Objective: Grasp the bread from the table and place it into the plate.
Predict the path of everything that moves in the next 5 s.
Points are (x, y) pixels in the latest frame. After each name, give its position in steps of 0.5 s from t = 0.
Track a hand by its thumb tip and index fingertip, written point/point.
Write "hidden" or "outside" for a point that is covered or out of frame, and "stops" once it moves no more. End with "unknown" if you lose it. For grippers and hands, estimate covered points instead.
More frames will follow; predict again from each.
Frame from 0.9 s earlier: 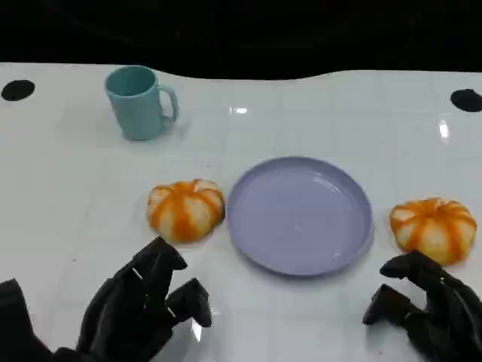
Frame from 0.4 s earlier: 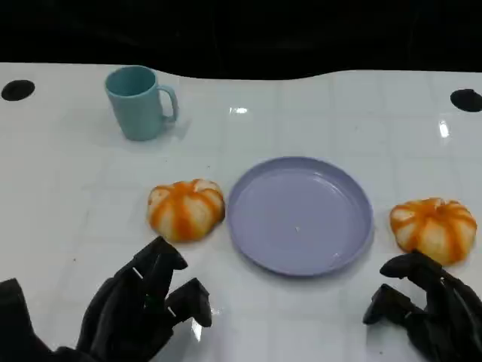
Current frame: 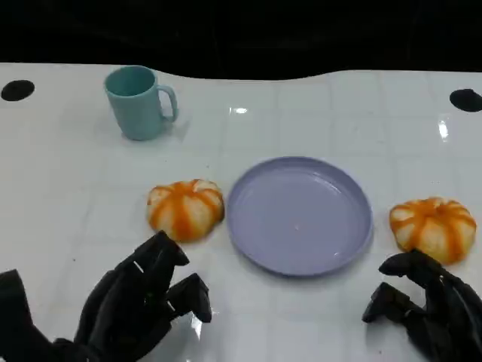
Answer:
orange-striped round bread: (186, 210) (186, 210) (186, 210) (186, 210) (186, 210) (186, 210) (185, 205) (180, 179) (234, 156) (290, 173) (302, 183)
left robot hand: (206, 319)/(186, 262) (218, 247)/(232, 199) (205, 252)/(225, 180) (202, 247)/(221, 181) (200, 241)/(216, 181) (197, 235)/(212, 183) (193, 225)/(206, 181) (189, 202)/(194, 158) (240, 181)/(247, 132) (289, 197)/(306, 150) (302, 205)/(319, 159)

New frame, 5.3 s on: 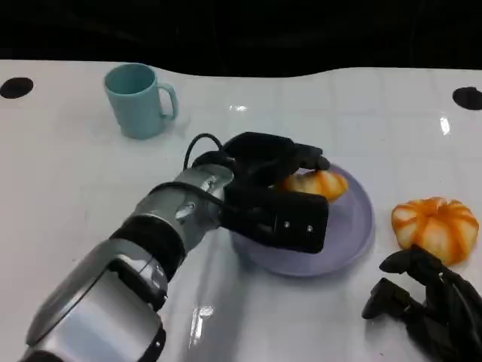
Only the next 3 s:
orange-striped round bread: (310, 189) (312, 217) (313, 234) stops
left robot hand: (310, 210)/(327, 164) (302, 195)/(323, 140) (291, 184)/(305, 127) (276, 180)/(266, 131) (250, 224)/(233, 172) (223, 279)/(201, 222) (200, 323)/(175, 262)

